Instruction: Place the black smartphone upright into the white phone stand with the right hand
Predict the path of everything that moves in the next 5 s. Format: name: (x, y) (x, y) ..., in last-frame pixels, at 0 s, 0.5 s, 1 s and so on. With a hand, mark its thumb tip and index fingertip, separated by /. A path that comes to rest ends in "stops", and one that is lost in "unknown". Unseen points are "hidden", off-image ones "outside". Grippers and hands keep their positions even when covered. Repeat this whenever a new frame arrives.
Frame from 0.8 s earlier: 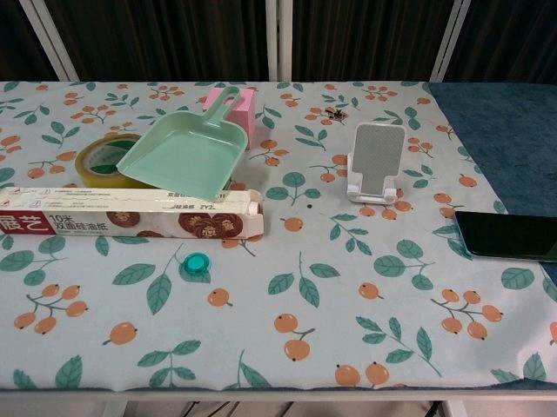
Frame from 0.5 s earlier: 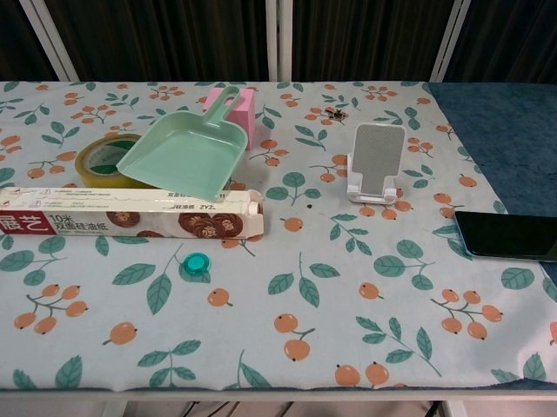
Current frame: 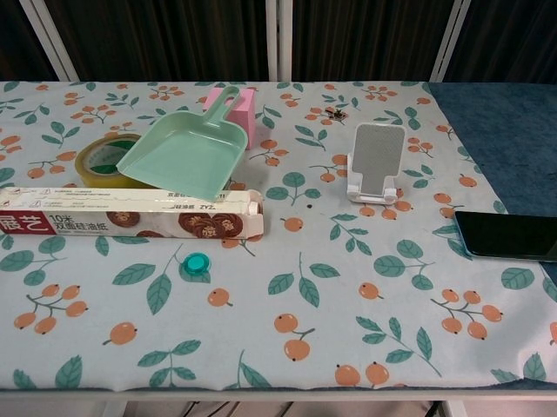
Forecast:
black smartphone: (520, 237) (520, 237) (520, 237) (520, 237) (520, 237) (520, 237) (518, 236) (512, 228) (513, 223) (514, 135) (495, 76)
right robot hand: outside outside (555, 243)/(526, 185) (555, 245)/(516, 184) (554, 246)/(515, 182) (552, 248)/(520, 182) (546, 249)/(517, 182) (538, 242)/(513, 175) (540, 236)/(525, 175) (541, 141)/(521, 85) (516, 64)/(486, 19)

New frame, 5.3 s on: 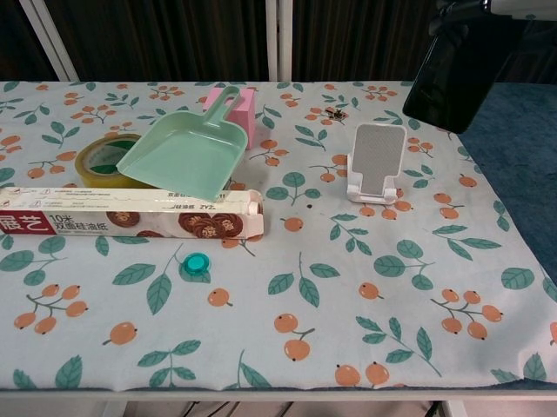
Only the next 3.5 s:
black smartphone: (465, 67) (427, 88) (406, 101) (397, 120) (392, 135) (389, 140) stops
right robot hand: (479, 35)/(438, 2) (431, 42)/(361, 2) (413, 59)/(347, 13) (402, 81)/(338, 38) (396, 97)/(333, 56) (393, 104)/(331, 64) (393, 103)/(332, 65) (385, 88)/(332, 54)

